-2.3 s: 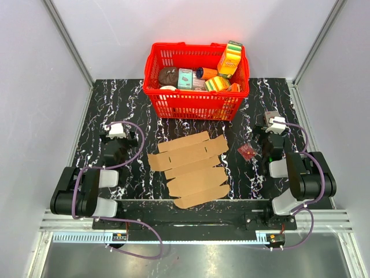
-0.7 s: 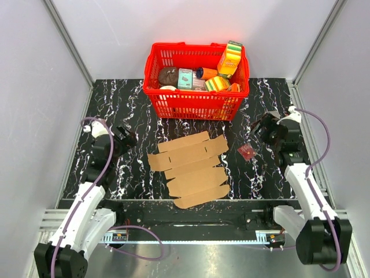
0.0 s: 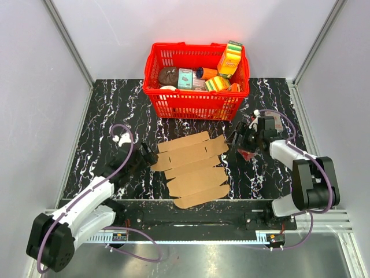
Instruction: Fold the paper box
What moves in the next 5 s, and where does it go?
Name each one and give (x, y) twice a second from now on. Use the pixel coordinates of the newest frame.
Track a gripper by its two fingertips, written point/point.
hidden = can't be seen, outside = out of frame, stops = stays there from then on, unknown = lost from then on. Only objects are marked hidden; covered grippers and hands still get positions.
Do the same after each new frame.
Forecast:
brown cardboard box blank: (191, 168) (191, 168) (191, 168) (191, 167) (190, 167) (189, 169) (188, 171) (192, 169) (197, 168) (200, 170) (202, 170)
left gripper: (145, 145)/(156, 163) (146, 145)/(157, 163) (148, 145)/(158, 162) (149, 147)/(157, 163) (150, 150)/(155, 164) (151, 151)/(155, 162) (154, 150)/(155, 158) (159, 149)/(160, 155) (167, 149)/(167, 152) (173, 150)/(173, 152) (175, 151)/(175, 153)
right gripper: (226, 142)/(239, 124) (224, 142)/(238, 124) (221, 143)/(234, 126) (221, 144)/(232, 130) (220, 144)/(230, 134) (221, 149)/(230, 141) (224, 156)/(233, 154) (227, 158)/(238, 165) (222, 148)/(236, 157) (218, 137)/(236, 148) (215, 145)/(234, 153)

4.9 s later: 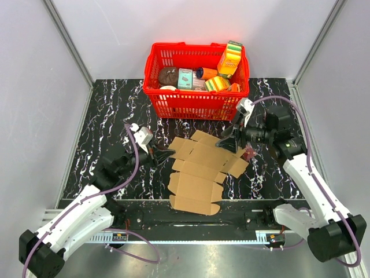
brown cardboard box blank: (202, 170) (202, 171) (202, 171) (201, 170) (198, 170) (201, 167) (205, 164) (205, 164) (205, 161) (206, 158) (204, 163)
left gripper: (175, 151)/(175, 153) (176, 151)/(176, 153) (176, 152)/(176, 153) (175, 150)/(175, 152) (173, 148)/(173, 151) (173, 147)/(172, 150) (173, 146)/(170, 150) (173, 145)/(170, 150) (176, 145)/(174, 149) (179, 144)/(177, 147) (178, 139)/(177, 142)
right gripper: (216, 145)/(235, 152) (215, 147)/(232, 154) (214, 147)/(231, 153) (212, 146)/(224, 150) (211, 146)/(214, 148) (213, 145)/(216, 146) (216, 143)/(218, 145) (217, 145)/(220, 147) (220, 145)/(223, 148) (222, 143)/(224, 146) (219, 146)/(221, 149)

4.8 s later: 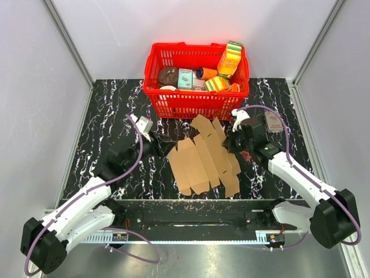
brown cardboard box blank: (206, 159) (201, 169) (198, 176) (197, 175) (197, 173) stops
left gripper: (176, 141)/(175, 145) (182, 134)/(181, 137) (190, 123)/(189, 126) (185, 115)/(184, 118) (189, 125)/(188, 128) (191, 129)/(189, 132) (193, 133)/(190, 137) (196, 137)/(194, 140) (200, 144)/(198, 146) (202, 148)/(200, 150) (189, 147)/(187, 150)
right gripper: (222, 144)/(224, 147) (212, 151)/(215, 153) (208, 156)/(210, 158) (208, 156)/(210, 158) (208, 154)/(210, 155) stops

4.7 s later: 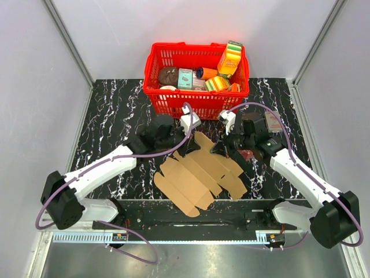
left gripper: (201, 147)/(198, 149) (179, 147)/(176, 150) (169, 150)/(167, 154) (167, 150)/(164, 153) (171, 149)/(169, 153) (177, 151)/(174, 154) (180, 154)/(178, 157) (184, 157)/(182, 160) (187, 159)/(185, 162) stops

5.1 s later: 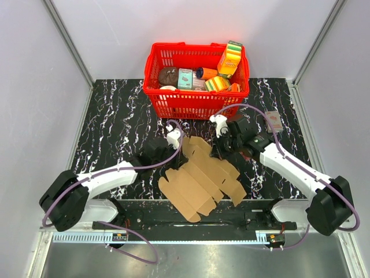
brown cardboard box blank: (201, 175) (208, 171) (206, 172) (207, 175) (208, 178) (208, 179) (209, 180) (210, 177) stops
left gripper: (188, 159)/(186, 162) (173, 147)/(170, 151) (161, 144)/(159, 148) (167, 143)/(165, 147) (173, 143)/(171, 146) (179, 143)/(177, 146) (183, 153)/(181, 155) (182, 155)/(180, 157) (183, 156)/(181, 159) (185, 157)/(184, 160) (188, 160)/(187, 162)
right gripper: (210, 155)/(212, 156) (209, 143)/(212, 145) (206, 156)/(209, 157) (206, 161)/(209, 163) (207, 166)/(209, 168) (206, 170)/(209, 171) (205, 170)/(208, 171) (206, 164)/(208, 166) (207, 158)/(210, 159) (207, 153)/(210, 154) (207, 152)/(211, 153)

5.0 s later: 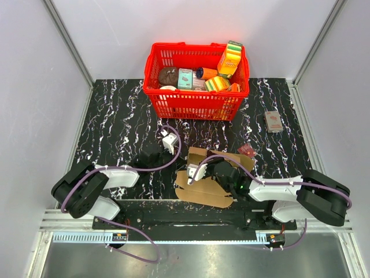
left gripper: (188, 160)/(187, 162) (189, 161)/(187, 164) (189, 162)/(187, 166) (189, 163)/(186, 166) (188, 164)/(186, 168) (190, 169)/(187, 173) (190, 170)/(187, 174) (190, 170)/(187, 174) (191, 170)/(188, 174) stops

